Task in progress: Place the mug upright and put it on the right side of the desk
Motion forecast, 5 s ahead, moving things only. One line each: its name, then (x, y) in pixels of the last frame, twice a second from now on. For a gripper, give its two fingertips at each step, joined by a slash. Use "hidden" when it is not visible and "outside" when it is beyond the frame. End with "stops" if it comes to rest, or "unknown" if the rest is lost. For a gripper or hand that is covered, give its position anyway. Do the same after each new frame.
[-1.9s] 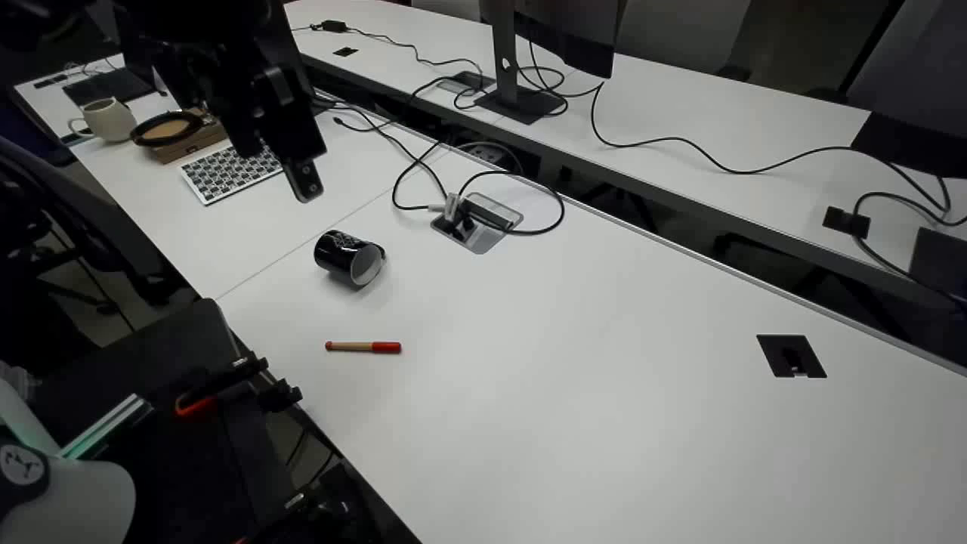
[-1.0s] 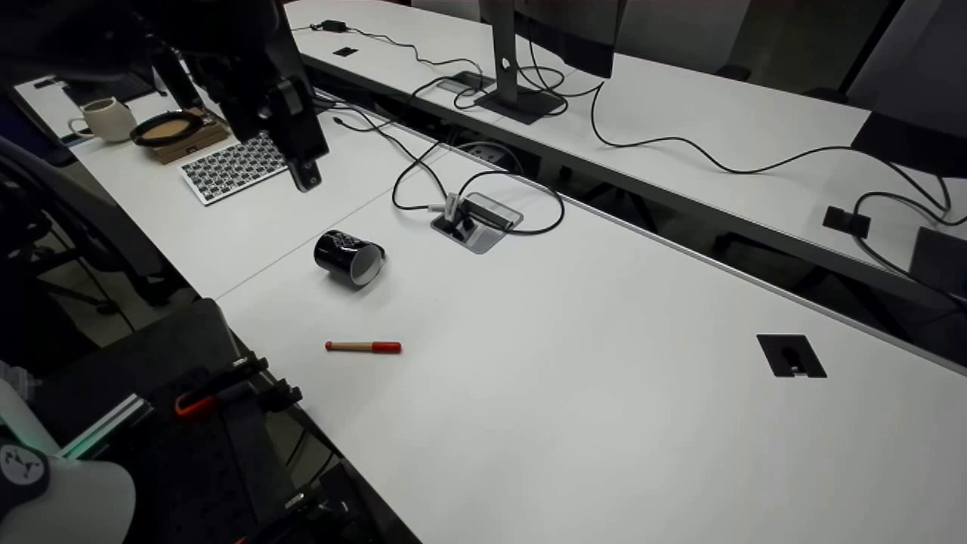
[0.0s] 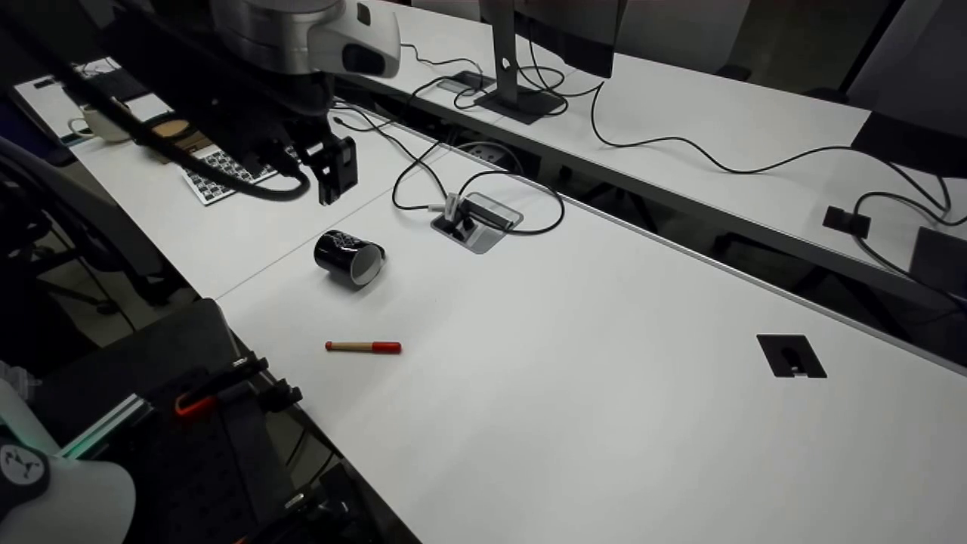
gripper: (327, 200)/(270, 153) (330, 201)/(274, 154) (323, 194)/(266, 145) (331, 208)/(281, 163) (364, 225)/(322, 181) (374, 253)/(339, 210) (368, 256)/(337, 213) (367, 258)/(337, 215) (361, 252)/(329, 211) (361, 255)/(330, 216) (369, 259)/(340, 221)

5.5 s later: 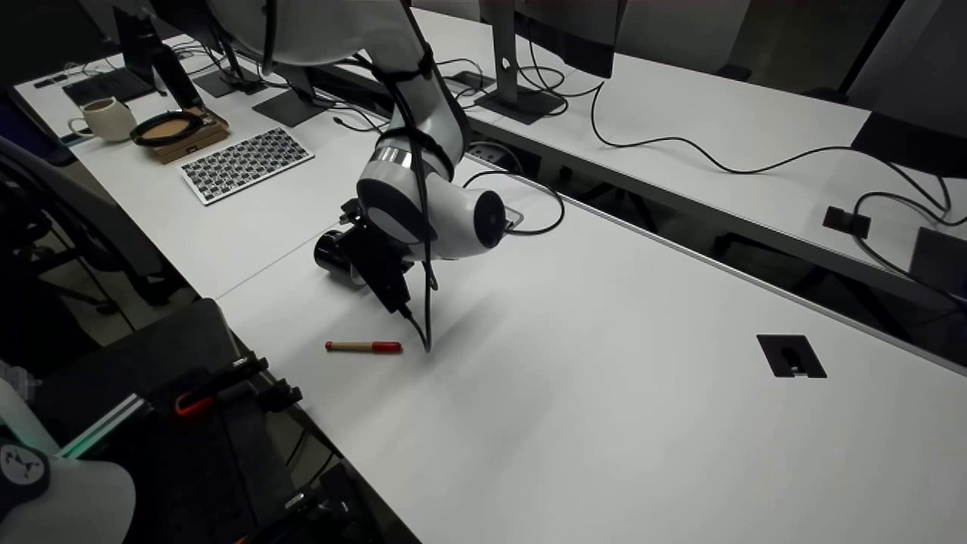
black mug: (351, 258) (351, 258) (349, 258) (346, 258) (347, 256) (356, 247) (376, 247) (406, 264) (439, 292) (459, 320) (466, 325)
gripper: (370, 261)/(342, 223) (363, 260)/(336, 222) (357, 255)/(336, 225) (348, 245)/(342, 237) (343, 237)/(341, 233) (351, 226)/(348, 223) (366, 222)/(363, 219) (397, 241)/(394, 238) (427, 267)/(424, 264) (450, 297)/(448, 294) (470, 308)/(468, 305)

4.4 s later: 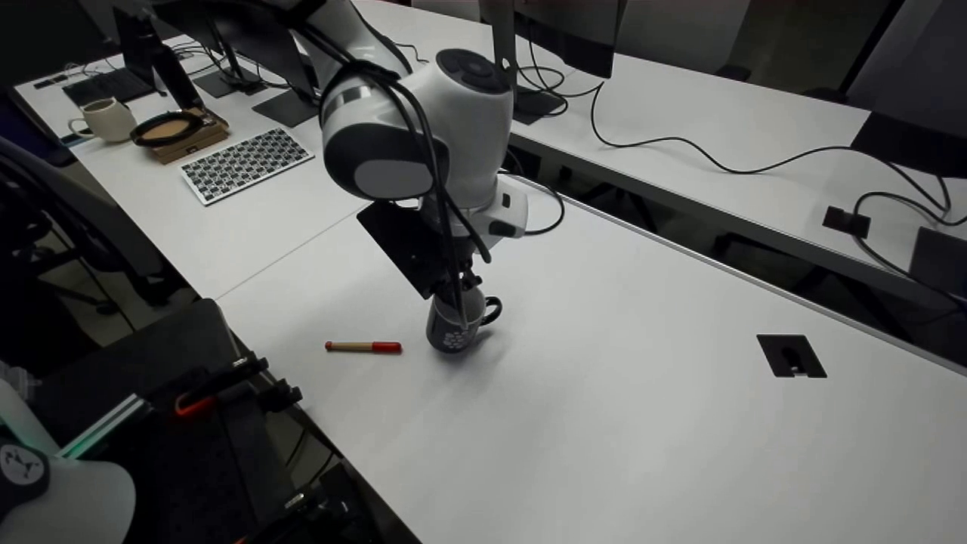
black mug: (458, 319) (464, 324) (471, 328) stops
gripper: (444, 292)/(441, 289) (471, 309)/(468, 305) (464, 306)/(462, 303) (461, 305)/(459, 301) (462, 304)/(460, 301) (462, 304)/(460, 301) (461, 303)/(452, 289) (471, 290)/(448, 256) (440, 233)/(405, 202) (405, 207)/(357, 182) (373, 218)/(316, 199)

